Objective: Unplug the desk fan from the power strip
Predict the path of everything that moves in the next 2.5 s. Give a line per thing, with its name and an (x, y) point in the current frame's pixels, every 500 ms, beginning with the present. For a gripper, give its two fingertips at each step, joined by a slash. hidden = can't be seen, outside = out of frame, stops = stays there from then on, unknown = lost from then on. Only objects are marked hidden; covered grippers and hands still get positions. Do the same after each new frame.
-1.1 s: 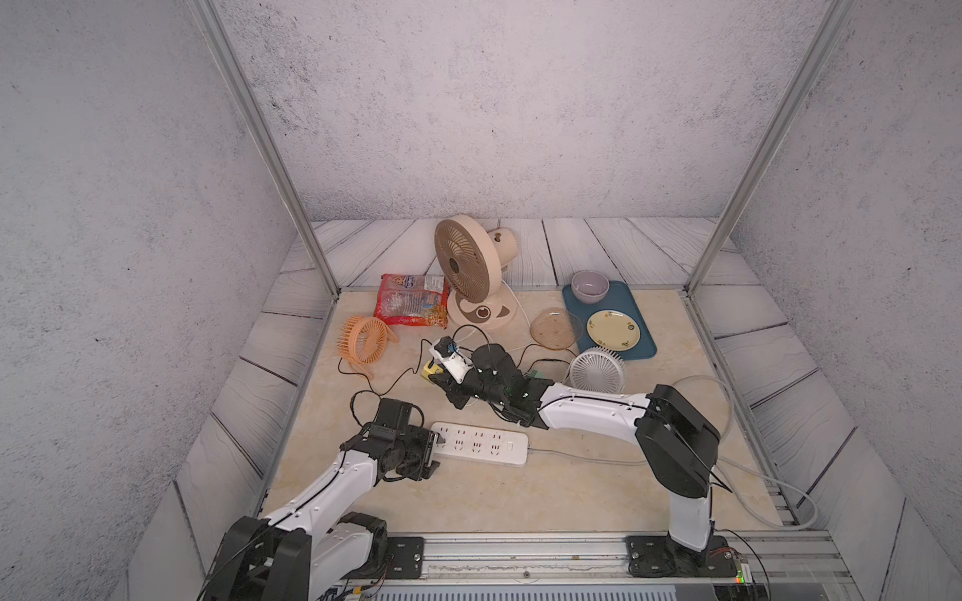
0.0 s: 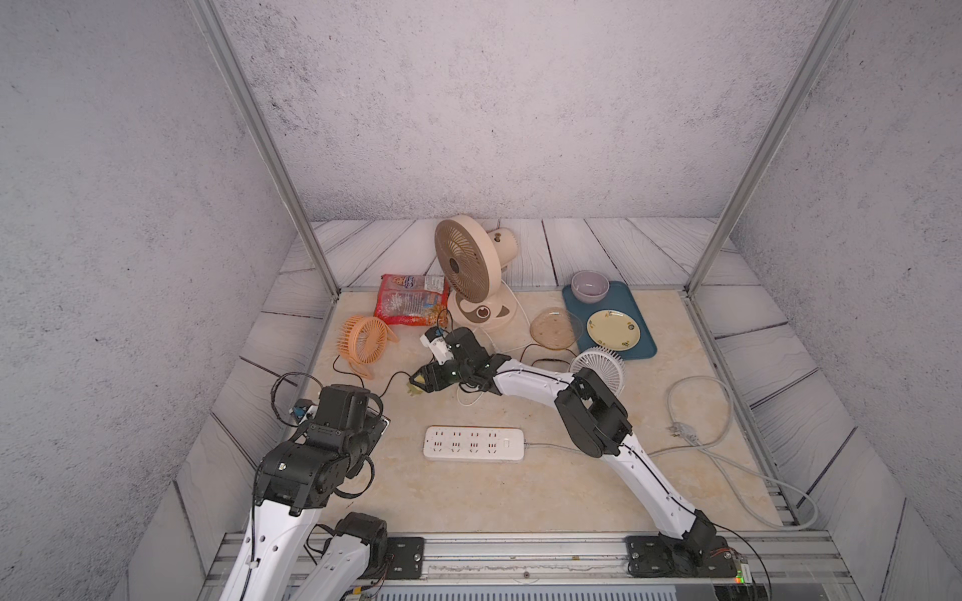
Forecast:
robot's left gripper: (358, 444)/(376, 415) (346, 452)/(369, 420) (344, 437)/(375, 403) (327, 417)/(360, 385) (323, 406)/(358, 382) (342, 380)/(377, 366)
robot's right gripper: (410, 380)/(426, 373) (446, 361)/(477, 349) (579, 353)/(621, 348) (644, 379)/(686, 387) (639, 369)/(679, 375) (642, 368)/(681, 376)

